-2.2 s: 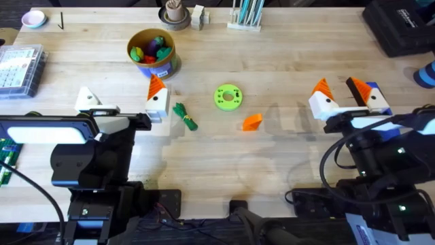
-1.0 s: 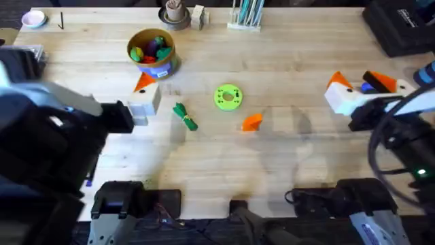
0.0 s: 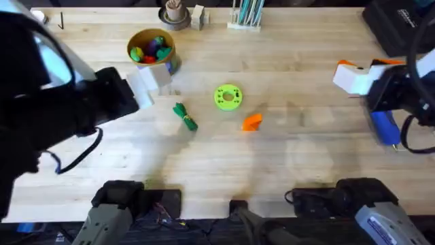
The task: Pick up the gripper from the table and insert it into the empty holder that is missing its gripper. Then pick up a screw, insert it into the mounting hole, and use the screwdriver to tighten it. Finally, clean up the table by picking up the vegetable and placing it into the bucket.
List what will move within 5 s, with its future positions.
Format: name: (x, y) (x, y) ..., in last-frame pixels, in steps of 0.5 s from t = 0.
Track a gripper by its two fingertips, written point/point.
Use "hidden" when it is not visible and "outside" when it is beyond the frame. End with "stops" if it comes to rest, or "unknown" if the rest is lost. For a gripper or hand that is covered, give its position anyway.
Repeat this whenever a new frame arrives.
left gripper: (92, 92)/(155, 71) (129, 118)/(181, 102) (145, 121)/(190, 107) (154, 126)/(196, 111) (167, 122)/(192, 114) (169, 112)/(185, 108) (143, 94)/(185, 82) (118, 76)/(178, 57) (116, 62)/(188, 56) (122, 63)/(196, 69) (128, 67)/(202, 84)

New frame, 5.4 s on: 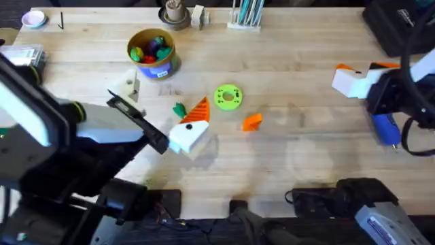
left gripper: (133, 70)/(206, 96) (143, 77)/(209, 102) (151, 84)/(212, 106) (154, 89)/(211, 103) (155, 90)/(211, 102) (155, 90)/(211, 102) (170, 93)/(223, 120) (185, 98)/(232, 144) stops
right gripper: (338, 65)/(370, 63) (338, 65)/(370, 63) (338, 65)/(370, 63) (338, 65)/(370, 63) (338, 65)/(370, 63) (338, 65)/(370, 63) (338, 65)/(370, 63) (328, 78)/(357, 76) (290, 103)/(314, 90) (264, 133)/(274, 106) (255, 136)/(259, 110)

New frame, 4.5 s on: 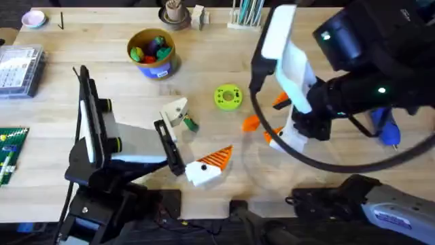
orange gripper finger with black pad: (252, 122) (252, 122) (252, 122) (252, 122) (252, 122) (252, 124) (250, 110) (273, 87) (295, 84) (272, 94) (252, 91)
right gripper: (264, 133)/(274, 106) (255, 136)/(259, 110) (252, 136)/(255, 113) (253, 134)/(255, 115) (252, 134)/(254, 115) (253, 127)/(255, 117) (253, 109)/(255, 103) (276, 90)/(279, 82) (301, 89)/(306, 81) (278, 95)/(281, 95) (255, 88)/(258, 97)

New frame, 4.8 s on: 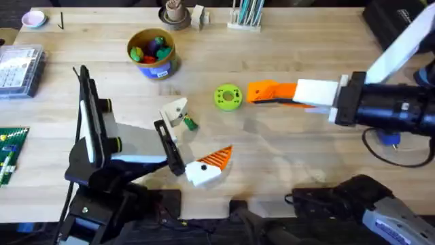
orange gripper finger with black pad: (265, 93) (233, 87) (217, 93) (205, 101) (193, 109) (184, 110) (177, 110) (179, 110) (177, 108) (174, 105) (173, 104)
left gripper: (186, 98)/(232, 145) (186, 98)/(232, 145) (185, 98)/(231, 142) (183, 97)/(230, 139) (181, 97)/(229, 135) (176, 95)/(226, 129) (172, 93)/(223, 125) (176, 95)/(226, 130) (174, 94)/(224, 127) (169, 91)/(221, 122) (167, 91)/(220, 120)
right gripper: (268, 91)/(271, 99) (236, 83)/(239, 94) (221, 86)/(225, 97) (211, 91)/(215, 102) (201, 96)/(205, 108) (192, 97)/(196, 109) (184, 96)/(188, 109) (184, 95)/(188, 108) (178, 93)/(182, 105) (172, 91)/(176, 103) (169, 92)/(173, 103)

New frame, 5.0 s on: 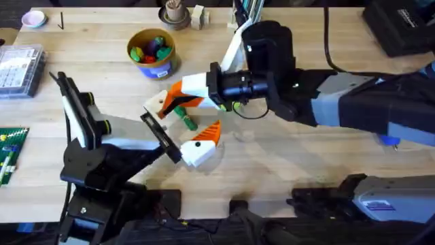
orange gripper finger with black pad: (173, 104) (183, 114) (190, 119) (191, 118) (192, 117) (191, 116) stops
left gripper: (167, 91)/(220, 120) (177, 96)/(226, 135) (184, 99)/(231, 144) (185, 99)/(231, 144) (185, 99)/(232, 144) (185, 99)/(232, 143) (183, 97)/(231, 141) stops
right gripper: (169, 92)/(173, 103) (166, 106)/(177, 118) (166, 114)/(181, 126) (168, 113)/(183, 124) (170, 112)/(186, 122) (171, 111)/(186, 121) (173, 111)/(187, 120) (176, 109)/(188, 119) (183, 102)/(194, 114) (189, 99)/(200, 111) (193, 99)/(202, 110)

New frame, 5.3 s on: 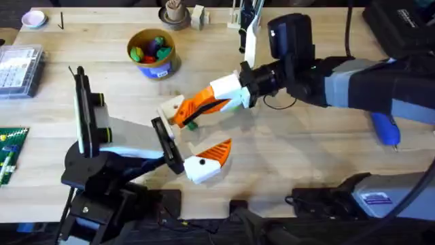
orange gripper finger with black pad: (188, 113) (186, 112) (181, 108) (177, 106) (176, 106) (175, 106) (179, 107) (184, 108) (189, 109) (194, 113) (194, 113)
left gripper: (183, 95)/(231, 138) (181, 95)/(230, 136) (176, 92)/(227, 129) (174, 91)/(226, 126) (172, 90)/(225, 124) (171, 89)/(225, 122) (175, 91)/(228, 127) (192, 97)/(230, 132) (210, 104)/(232, 138) (217, 111)/(235, 153) (217, 111)/(235, 154)
right gripper: (194, 99)/(200, 110) (192, 98)/(197, 110) (184, 94)/(189, 106) (180, 92)/(184, 104) (177, 92)/(182, 103) (174, 91)/(180, 103) (172, 96)/(183, 110) (188, 82)/(199, 95) (210, 63)/(217, 74) (230, 56)/(237, 58) (247, 71)/(260, 62)

